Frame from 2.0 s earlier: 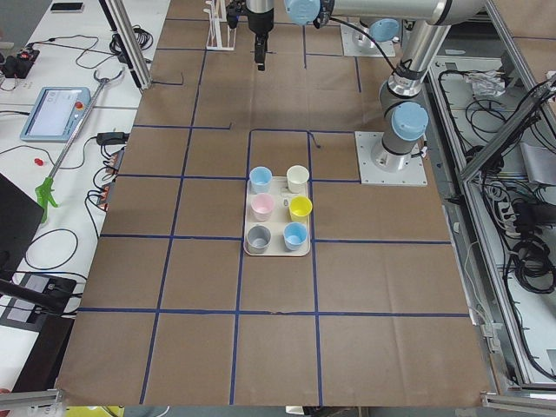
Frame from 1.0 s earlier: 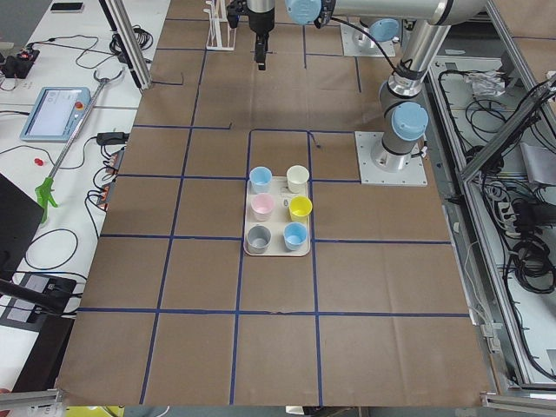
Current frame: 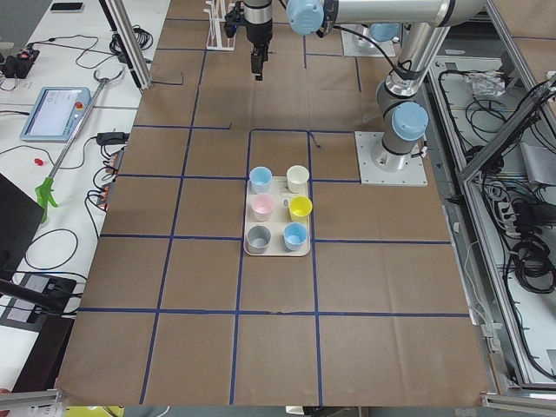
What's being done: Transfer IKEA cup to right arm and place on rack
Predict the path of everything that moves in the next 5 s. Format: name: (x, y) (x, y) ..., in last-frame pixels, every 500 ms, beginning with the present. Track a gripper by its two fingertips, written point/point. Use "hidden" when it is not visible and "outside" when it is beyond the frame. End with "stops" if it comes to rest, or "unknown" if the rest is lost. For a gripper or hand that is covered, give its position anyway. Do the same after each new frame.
light blue cup: (261, 180) (261, 180) (261, 180) (261, 180) (261, 180) (261, 180) (258, 177) (254, 172) (249, 167) (230, 141) (212, 116)
robot's left gripper: (258, 92)/(264, 73) (255, 137)/(260, 116) (249, 159)/(252, 139) (256, 168)/(258, 148) (263, 174)/(264, 154) (265, 179)/(266, 160) (264, 178)/(265, 164) (263, 171)/(263, 171) (250, 156)/(250, 156) (238, 137)/(238, 136) (211, 111)/(211, 110)
robot's right gripper: outside outside outside outside outside outside outside outside outside (264, 6)/(261, 2) (256, 11)/(255, 16)

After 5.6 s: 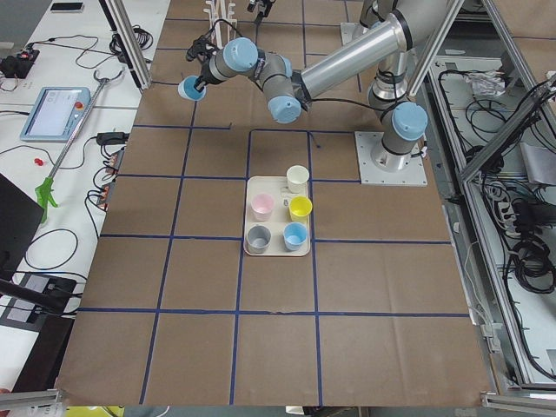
light blue cup: (191, 89) (203, 72) (215, 54) (225, 40) stops
robot's left gripper: (199, 84)/(199, 83) (215, 61)/(215, 60) (229, 41)/(229, 41) (235, 36)/(236, 36) stops
robot's right gripper: (250, 13)/(257, 25) (242, 11)/(251, 28) (235, 8)/(245, 25) (233, 8)/(244, 26) (230, 10)/(241, 28) (229, 19)/(241, 36) (225, 24)/(237, 41) (223, 30)/(235, 47) (221, 33)/(233, 50) (220, 35)/(231, 50) (218, 32)/(229, 47)

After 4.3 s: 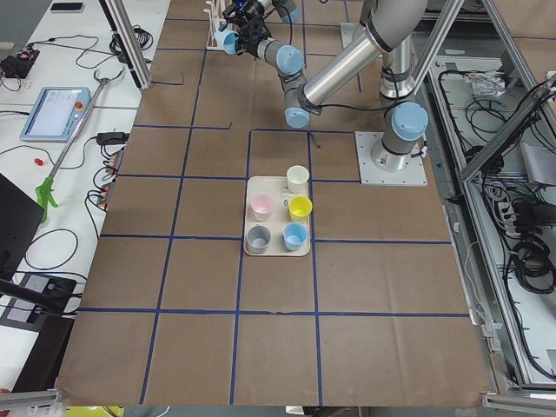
light blue cup: (227, 40) (227, 40) (227, 40) (227, 40) (226, 39) (221, 33) (213, 22) (206, 13) hidden hidden hidden
robot's left gripper: (236, 35)/(237, 35) (236, 36)/(236, 36) (235, 36)/(236, 35) (232, 38)/(236, 34) (227, 41)/(242, 28) (228, 49)/(243, 33) (230, 61)/(242, 41) (231, 71)/(236, 49) (248, 71)/(248, 50) (267, 74)/(266, 56) (269, 72)/(269, 55)
robot's right gripper: (220, 34)/(233, 50) (219, 34)/(230, 48) (218, 33)/(228, 47) (218, 34)/(228, 47) (218, 34)/(227, 47) (210, 26)/(220, 40) (204, 15)/(212, 27) (200, 9)/(204, 13) outside outside outside

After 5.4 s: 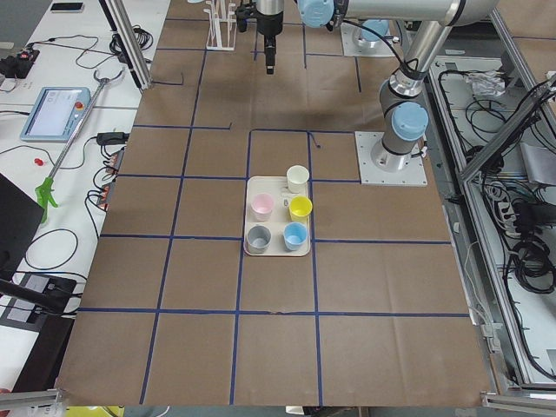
light blue cup: (196, 0) (198, 0) (200, 1) (202, 1) (204, 2) (206, 9) (207, 17) stops
cream cup: (297, 179) (297, 179) (297, 179) (297, 179) (297, 179) (297, 179) (297, 179) (297, 179) (297, 179) (292, 173) (281, 158)
robot's left gripper: (271, 76)/(271, 59) (280, 103)/(282, 84) (294, 134)/(295, 114) (301, 151)/(302, 130) (301, 159)/(301, 139) (299, 168)/(300, 149) (299, 174)/(300, 155) (298, 179)/(298, 160) (300, 180)/(300, 167) (300, 174)/(300, 174) (285, 159)/(285, 158)
robot's right gripper: outside outside outside (198, 1)/outside (199, 4)/outside (200, 6)/(203, 1) (200, 6)/outside outside outside outside outside

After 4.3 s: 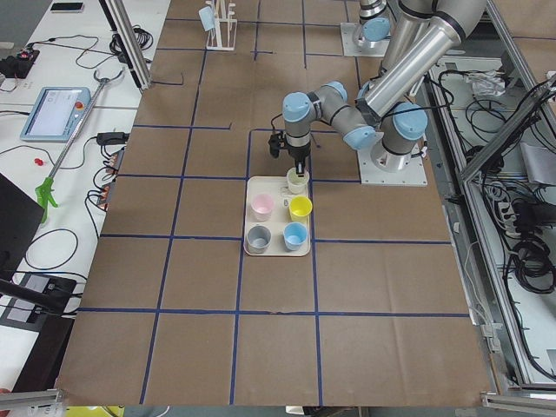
cream cup: (297, 180) (286, 165) (275, 150) (252, 133) (216, 112) (206, 91) (205, 69) (207, 55) (211, 50) (215, 46) (215, 45)
robot's left gripper: (301, 176)/(301, 173) (293, 169)/(293, 169) (278, 142)/(278, 141) (252, 125)/(253, 125) (216, 106)/(217, 105) (209, 86)/(210, 85) (212, 60)/(212, 59) (220, 47)/(221, 47) (221, 45)/(222, 44) (224, 41)/(224, 41) (224, 40)/(225, 39)
robot's right gripper: outside outside outside (203, 4)/(207, 13) (209, 12)/(216, 26) (212, 15)/(220, 31) (213, 15)/(222, 32) (213, 14)/(222, 33) (214, 21)/(225, 40) (216, 27)/(227, 45) (216, 27)/(226, 46)

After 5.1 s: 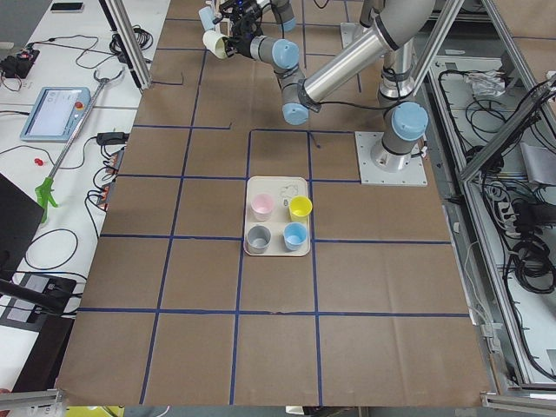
cream cup: (215, 44) (215, 44) (215, 44) (215, 44) (215, 44) (216, 44) (216, 43) (216, 40) (211, 31) (203, 19) (195, 6)
robot's left gripper: (224, 40)/(225, 39) (224, 39)/(225, 39) (224, 39)/(225, 39) (224, 40)/(225, 39) (224, 40)/(225, 40) (224, 40)/(225, 39) (218, 46)/(227, 38) (217, 51)/(233, 36) (229, 68)/(241, 50) (229, 79)/(237, 57) (230, 83)/(233, 60)
robot's right gripper: (215, 25)/(225, 44) (210, 27)/(221, 47) (207, 30)/(219, 51) (206, 31)/(217, 52) (205, 34)/(216, 53) (206, 37)/(214, 52) (207, 37)/(215, 52) (206, 34)/(214, 50) (199, 25)/(207, 41) (191, 10)/(196, 22) outside

